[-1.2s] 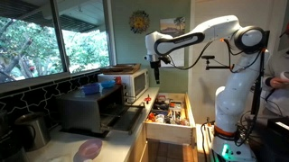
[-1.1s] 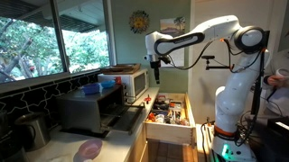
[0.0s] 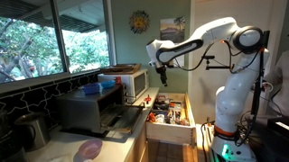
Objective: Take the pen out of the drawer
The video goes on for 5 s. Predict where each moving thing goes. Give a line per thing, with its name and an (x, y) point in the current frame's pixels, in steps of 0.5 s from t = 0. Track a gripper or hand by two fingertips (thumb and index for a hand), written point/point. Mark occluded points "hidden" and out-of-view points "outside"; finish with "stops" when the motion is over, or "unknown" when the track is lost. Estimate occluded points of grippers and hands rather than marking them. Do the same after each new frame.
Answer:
human hand: (266, 85)/(265, 90) (261, 83)/(261, 87) (259, 64)/(258, 68) (264, 67)/(263, 72) (267, 85)/(265, 90) (268, 88)/(267, 93) (270, 78)/(271, 84) (265, 78)/(265, 83) (272, 80)/(273, 86) (264, 82)/(264, 88) (253, 84)/(252, 89)
gripper: (166, 80)/(167, 86) (172, 98)/(171, 105) (176, 104)/(174, 111) (177, 105)/(174, 111) (178, 106)/(175, 111) (177, 113)/(172, 118) (177, 115)/(172, 120) (177, 115)/(172, 120) (178, 110)/(172, 114) (178, 110)/(170, 112) (177, 113)/(172, 113)

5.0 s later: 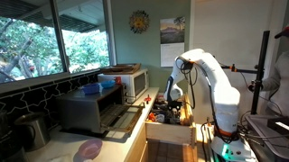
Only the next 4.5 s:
dark pen: (171, 117) (171, 117) (172, 114) (173, 107) (172, 102) (165, 95) (158, 96) (150, 99) (146, 102) (144, 105)
human hand: (253, 84)/(252, 89) (254, 84)/(253, 89) (256, 77)/(255, 82) (261, 67)/(261, 72) (273, 62)/(273, 68) (261, 65)/(260, 70) (278, 73)/(280, 79) (278, 78)/(280, 84) (276, 83)/(277, 88) (274, 85)/(275, 91)
gripper: (177, 113)/(172, 113) (174, 113)/(171, 113) (172, 113)/(171, 113) (174, 108)/(173, 108) (173, 103)/(172, 103) (166, 94)/(165, 94) (158, 96)/(157, 96) (150, 98)/(149, 98) (147, 101)/(146, 101) (145, 103)/(144, 103)

